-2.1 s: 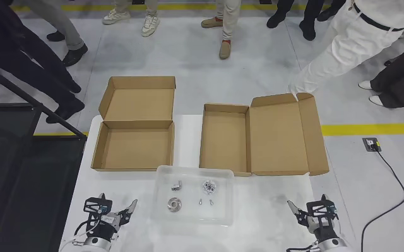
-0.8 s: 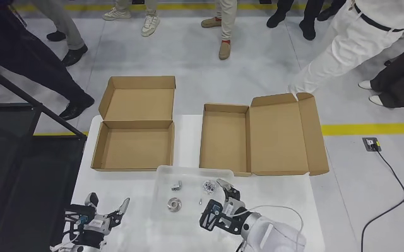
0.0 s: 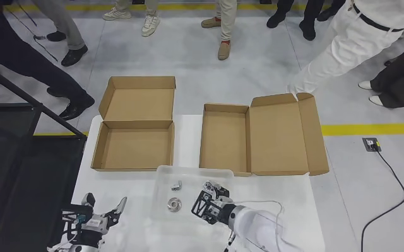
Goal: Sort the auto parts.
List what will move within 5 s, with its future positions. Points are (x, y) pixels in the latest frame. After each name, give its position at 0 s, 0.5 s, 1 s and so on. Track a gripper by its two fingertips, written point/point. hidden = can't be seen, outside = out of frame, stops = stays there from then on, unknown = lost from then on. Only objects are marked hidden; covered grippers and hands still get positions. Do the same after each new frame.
silver perforated cylindrical hub: (209, 187) (209, 187) hidden hidden (208, 182) (209, 143) (209, 131) (213, 131) (216, 131) (218, 131) (219, 133)
robot's right gripper: (195, 217)/(214, 180) (193, 210)/(214, 179) (195, 205)/(218, 176) (201, 195)/(213, 179) (194, 186)/(204, 173) (200, 152)/(211, 138) (201, 136)/(213, 124) (202, 137)/(214, 127) (210, 128)/(222, 121) (211, 130)/(223, 125) (215, 135)/(227, 131)

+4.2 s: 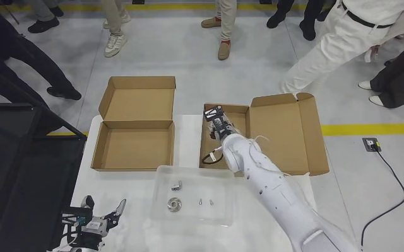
robot's right gripper: (210, 127)/(222, 122) (213, 132)/(225, 127) (214, 136)/(228, 132) (207, 136)/(237, 126) (200, 127)/(229, 114) (191, 142)/(221, 120) (191, 182)/(211, 146) (190, 185)/(210, 150) (186, 199)/(213, 173) (183, 205)/(211, 182) (183, 206)/(215, 189)

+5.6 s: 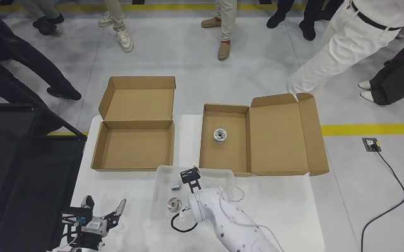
small silver bolt: hidden hidden hidden hidden (204, 198) (203, 199) (203, 200) (206, 202) (209, 202) (213, 200) (215, 198)
robot's right gripper: (192, 203)/(207, 198) (194, 202)/(208, 198) (199, 201)/(200, 201) (196, 186)/(196, 186) (211, 157)/(211, 157) (215, 146)/(216, 146) (215, 152)/(215, 152) (217, 152)/(219, 152) (217, 152)/(223, 152) (215, 152)/(223, 152) (214, 158)/(222, 157)

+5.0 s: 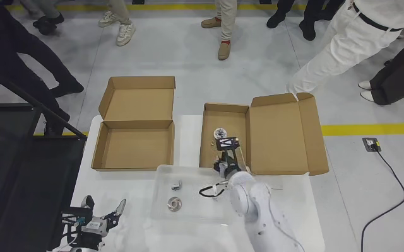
small silver bolt: (213, 144) (213, 146) (213, 150) (215, 153) (215, 153) (215, 153) hidden hidden (215, 153) stops
robot's right gripper: (215, 157)/(222, 156) (201, 184)/(215, 174) (201, 209)/(222, 190) (208, 202)/(220, 192) (210, 204)/(221, 194) (213, 201)/(216, 199) (207, 190)/(208, 190) (212, 157)/(213, 157) (217, 151)/(218, 150) (222, 154)/(223, 153) (222, 154)/(224, 154)

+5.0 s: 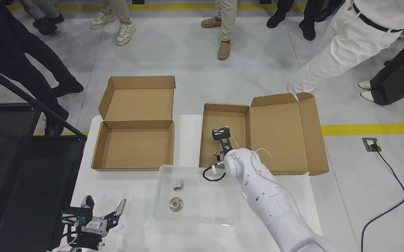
robot's left gripper: (86, 197)/(128, 201) (86, 197)/(128, 201) (86, 197)/(128, 201) (86, 197)/(128, 201) (86, 197)/(128, 201) (86, 197)/(128, 201) (104, 184)/(143, 201) (140, 166)/(161, 208) (148, 167)/(166, 209) (176, 172)/(180, 214) (174, 177)/(177, 217)
robot's right gripper: (222, 154)/(224, 154) (221, 150)/(225, 149) (220, 153)/(229, 152) (220, 152)/(229, 150) (210, 162)/(219, 157) (199, 204)/(218, 175) (197, 217)/(220, 178) outside/(208, 199) outside/(210, 202) outside/(245, 212) outside/(250, 214)

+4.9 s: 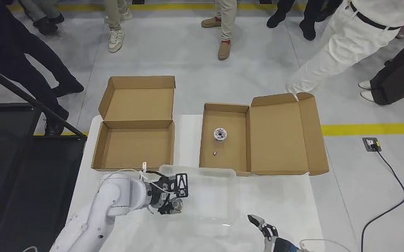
round metal flange: (176, 204) (176, 204) (176, 204) (176, 204) (176, 204) (176, 204) (176, 204) (176, 204) (178, 202) (184, 196) (183, 188)
robot's left gripper: (177, 175)/(179, 217) (176, 173)/(174, 211) (182, 185)/(178, 207) (180, 194)/(175, 212) (178, 198)/(172, 215) (178, 197)/(173, 215) (180, 194)/(175, 212) (179, 197)/(174, 215) (179, 201)/(177, 208) (185, 192)/(184, 199) (182, 181)/(182, 190)

